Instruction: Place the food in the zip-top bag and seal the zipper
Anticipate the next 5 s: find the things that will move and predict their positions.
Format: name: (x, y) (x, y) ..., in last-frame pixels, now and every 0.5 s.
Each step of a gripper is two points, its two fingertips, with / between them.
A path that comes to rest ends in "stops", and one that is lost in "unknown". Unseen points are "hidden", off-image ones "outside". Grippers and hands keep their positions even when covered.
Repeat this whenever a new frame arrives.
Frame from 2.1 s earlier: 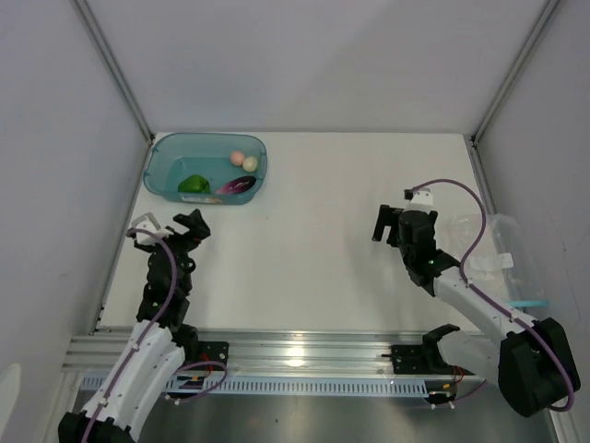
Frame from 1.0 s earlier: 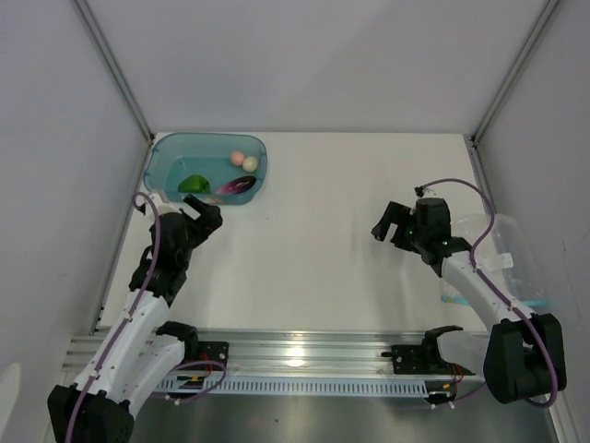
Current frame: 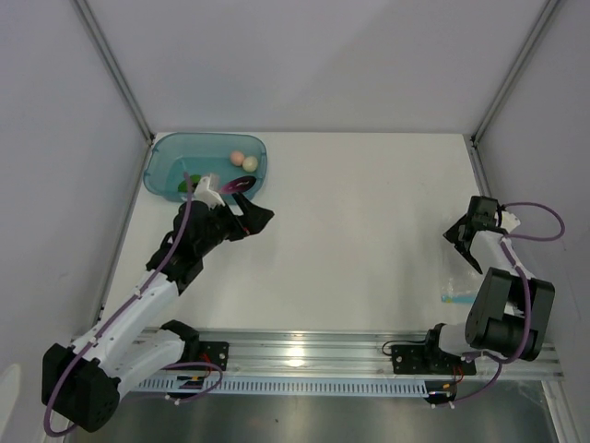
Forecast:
clear zip-top bag with blue zipper: (489, 261) (490, 256) (490, 258) (489, 259) (489, 259) (486, 259) (446, 231) (395, 217) (362, 208) (346, 203) (343, 203)
robot's left gripper: (249, 219)/(272, 212) (248, 220)/(271, 214) (240, 220)/(263, 216) (252, 222)/(274, 219) (266, 225)/(287, 223) (268, 227)/(289, 225) (275, 231)/(296, 234) (296, 240)/(321, 259) (307, 243)/(334, 264) (302, 241)/(327, 257) (301, 246)/(327, 263)
robot's right gripper: (455, 242)/(478, 265) (415, 237)/(433, 248) (346, 220)/(368, 227) (416, 212)/(447, 223) (446, 240)/(472, 244) (461, 249)/(463, 249) (429, 217)/(429, 217) (375, 204)/(375, 204) (354, 187)/(354, 187) (347, 190)/(347, 190) (346, 190)/(346, 190)

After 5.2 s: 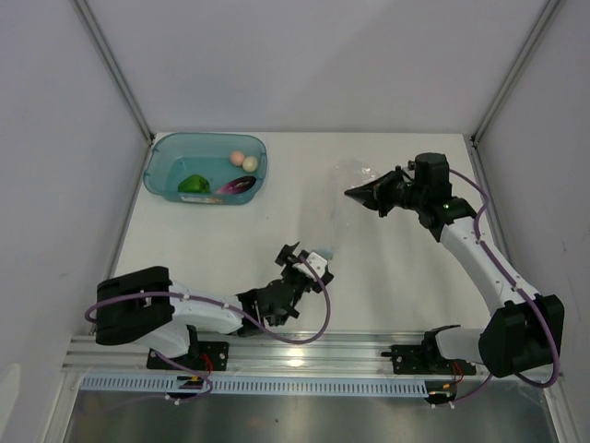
clear zip-top bag with blue zipper: (342, 203) (338, 224) (333, 242) (328, 237) (331, 238) (334, 240) (337, 243) (342, 250) (346, 246) (347, 235) (353, 225)
robot's left gripper: (300, 241)/(326, 258) (314, 238)/(329, 249) (318, 240)/(318, 240) (317, 225)/(317, 225) (319, 230)/(319, 230) (323, 233)/(323, 233) (323, 236)/(323, 236) (323, 256)/(323, 256) (325, 253)/(325, 253) (315, 245)/(323, 248) (290, 230)/(317, 236)
robot's right gripper: (346, 192)/(346, 192) (345, 194)/(345, 194) (341, 189)/(354, 209) (341, 222)/(372, 222) (332, 246)/(365, 236) (325, 256)/(350, 246) (336, 250)/(348, 246) (357, 236)/(357, 236) (371, 226)/(371, 226) (370, 225)/(370, 225) (366, 221)/(366, 221)

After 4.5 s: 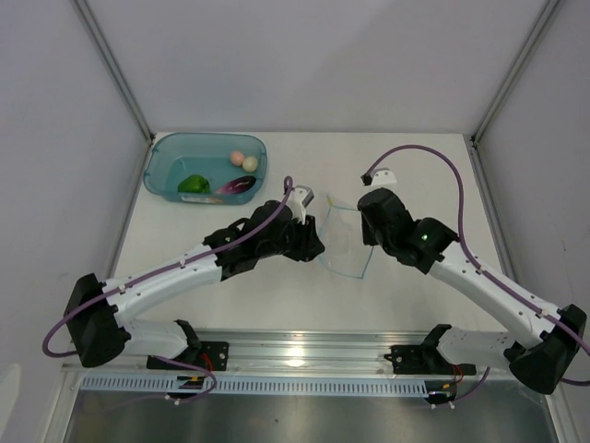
clear zip-top bag with blue zipper: (347, 234) (354, 224) (351, 215) (350, 213) (348, 213) (344, 218) stops
robot's left gripper: (314, 244)/(323, 247) (288, 228)/(316, 234) (247, 202)/(278, 196) (214, 164)/(243, 149) (183, 183)/(209, 169) (180, 187)/(206, 176) (182, 189)/(207, 181) (192, 195)/(204, 191) (195, 195)/(201, 193) (181, 194)/(208, 183) (173, 185)/(199, 172)
robot's right gripper: (369, 225)/(369, 225) (366, 220)/(366, 220) (362, 207)/(362, 207) (363, 204)/(363, 204) (357, 212)/(357, 212) (352, 216)/(352, 216) stops

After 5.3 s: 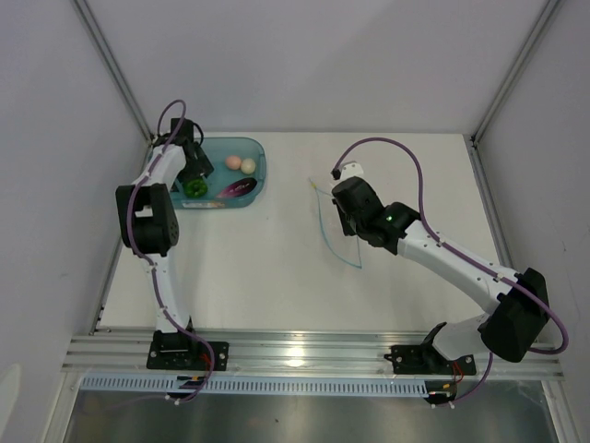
clear zip-top bag with blue zipper: (343, 220) (343, 220) (343, 220) (343, 218) (345, 212) (339, 215) (334, 216) (333, 218) (333, 217) (331, 215) (335, 213)
green bell pepper: (195, 187) (194, 187) (193, 189) (195, 187) (230, 178) (280, 202) (314, 222) (321, 217) (322, 221) (329, 237) (337, 236)
robot's left gripper: (179, 190)/(204, 178) (182, 193)/(206, 182) (184, 193)/(203, 184) (179, 193)/(198, 183) (222, 184)/(244, 177) (273, 210)/(291, 214) (306, 229)/(321, 234) (310, 223)/(329, 224) (312, 229)/(331, 230) (310, 233)/(337, 236) (299, 226)/(326, 229)
robot's right gripper: (350, 218)/(350, 218) (350, 218)/(350, 218) (350, 218)/(350, 218) (349, 217)/(349, 217) (351, 209)/(351, 209) (344, 217)/(344, 217) (335, 221)/(335, 221) (337, 225)/(337, 225) (338, 222)/(338, 222) (339, 220)/(339, 220) (343, 216)/(343, 216)

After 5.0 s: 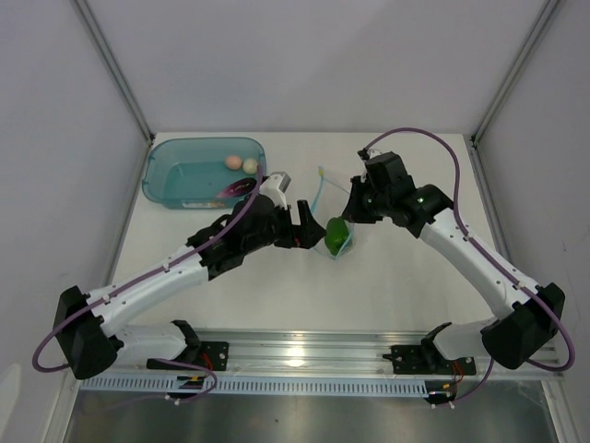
clear zip-top bag with blue zipper: (336, 212) (345, 204) (351, 202) (351, 202) (347, 204) stops
green bell pepper: (337, 235) (343, 233) (349, 231) (349, 232) (347, 231) (346, 231) stops
robot's left gripper: (297, 228)/(324, 231) (284, 221)/(310, 223) (242, 185)/(269, 176) (227, 176)/(247, 160) (247, 171)/(259, 150) (245, 176)/(255, 155) (245, 182)/(252, 161) (244, 177)/(250, 158) (242, 175)/(248, 159) (244, 172)/(249, 160) (247, 172)/(254, 157)
robot's right gripper: (343, 215)/(343, 215) (353, 206)/(353, 206) (358, 205)/(358, 205) (357, 206)/(357, 206) (355, 210)/(355, 210) (354, 214)/(354, 214) stops

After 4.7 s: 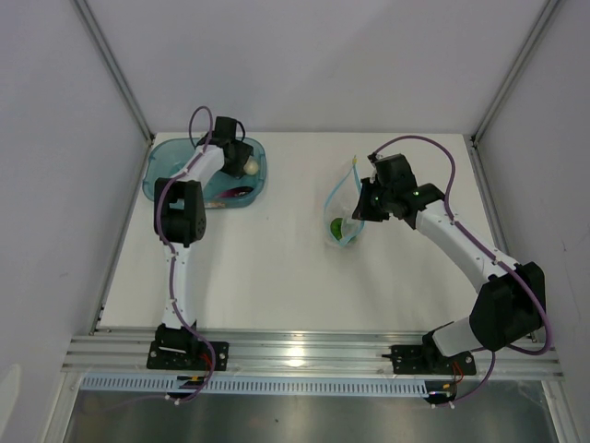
white egg: (251, 167) (251, 164) (252, 163) (252, 171) (248, 170) (244, 171) (257, 179) (288, 195) (316, 218) (320, 224) (322, 224)
robot's left gripper: (244, 173)/(251, 157) (248, 170)/(254, 158) (249, 170)/(254, 158) (250, 177)/(255, 166) (245, 178)/(252, 167) (237, 174)/(245, 162) (253, 186)/(262, 174) (285, 200)/(296, 190) (308, 219)/(321, 211) (313, 226)/(326, 218) (316, 225)/(329, 217)
robot's right gripper: (354, 216)/(354, 216) (354, 216)/(354, 216) (354, 216)/(354, 216) (354, 217)/(354, 217) (354, 218)/(354, 218) (353, 218)/(353, 218) (347, 206)/(347, 206) (338, 206)/(338, 206) (333, 207)/(333, 207) stops

